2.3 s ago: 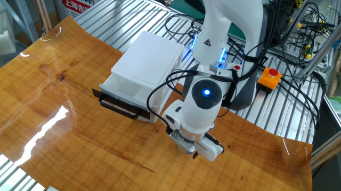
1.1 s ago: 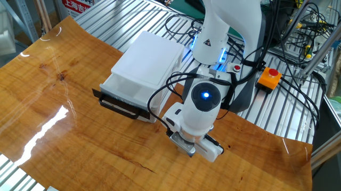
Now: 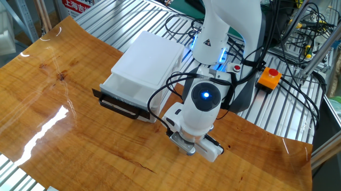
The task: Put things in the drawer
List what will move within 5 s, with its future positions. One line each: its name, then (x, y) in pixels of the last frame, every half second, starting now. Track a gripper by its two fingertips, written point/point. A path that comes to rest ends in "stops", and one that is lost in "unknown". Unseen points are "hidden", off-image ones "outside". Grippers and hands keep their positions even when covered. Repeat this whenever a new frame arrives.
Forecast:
small wooden block: (183, 148) (184, 147) (184, 144) (185, 140) (184, 136) (182, 131) (180, 128) (179, 126) stops
gripper: (180, 147)/(187, 152) (181, 145)/(187, 150) (182, 143)/(188, 148) (183, 138)/(189, 144) (181, 133)/(186, 138) (179, 130)/(185, 135) (177, 125)/(183, 131) (175, 123)/(180, 129) stops

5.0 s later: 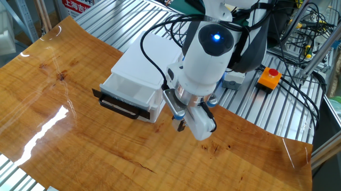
small wooden block: (177, 124) (176, 112) (168, 101) (159, 96) (150, 94) (143, 93) hidden hidden hidden hidden hidden
gripper: (175, 121)/(179, 128) (176, 111)/(179, 118) (166, 98)/(169, 106) (157, 92)/(160, 99) (147, 90)/(149, 97) (140, 89)/(141, 96) (136, 89)/(136, 97) stops

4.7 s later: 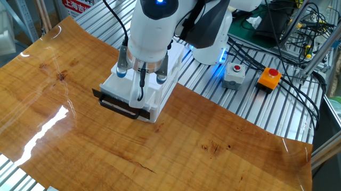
gripper: (136, 89)/(135, 96) (136, 89)/(135, 96) (136, 82)/(134, 102) (134, 82)/(132, 106) (131, 83)/(129, 107) (128, 89)/(125, 114) (128, 94)/(124, 120) (127, 101)/(122, 126) (127, 104)/(122, 129) (127, 107)/(121, 133) (127, 111)/(120, 136)

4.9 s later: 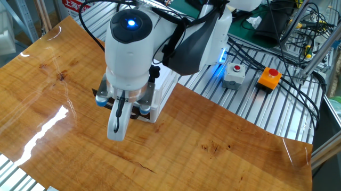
white drawer with black handle: (128, 94) (128, 94) (128, 94) (128, 93) (130, 91) (133, 88) (135, 85) (137, 81) (139, 77) stops
white plastic drawer cabinet: (148, 75) (148, 75) (148, 75) (148, 75) (148, 75) (148, 75) (148, 75) (149, 73) (150, 70) stops
gripper: (127, 110)/(120, 135) (127, 112)/(120, 137) (128, 110)/(121, 135) (129, 107)/(123, 131) (131, 103)/(125, 127) (133, 101)/(127, 124) (137, 96)/(132, 119) (138, 94)/(133, 117) (140, 92)/(136, 114) (142, 87)/(138, 110) (142, 86)/(139, 109)

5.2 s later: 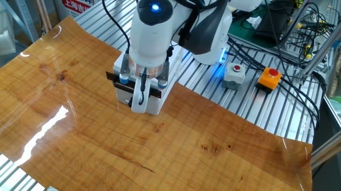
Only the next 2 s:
gripper: (141, 88)/(138, 110) (142, 87)/(140, 110) (142, 85)/(140, 108) (142, 87)/(142, 111) (141, 87)/(146, 112)

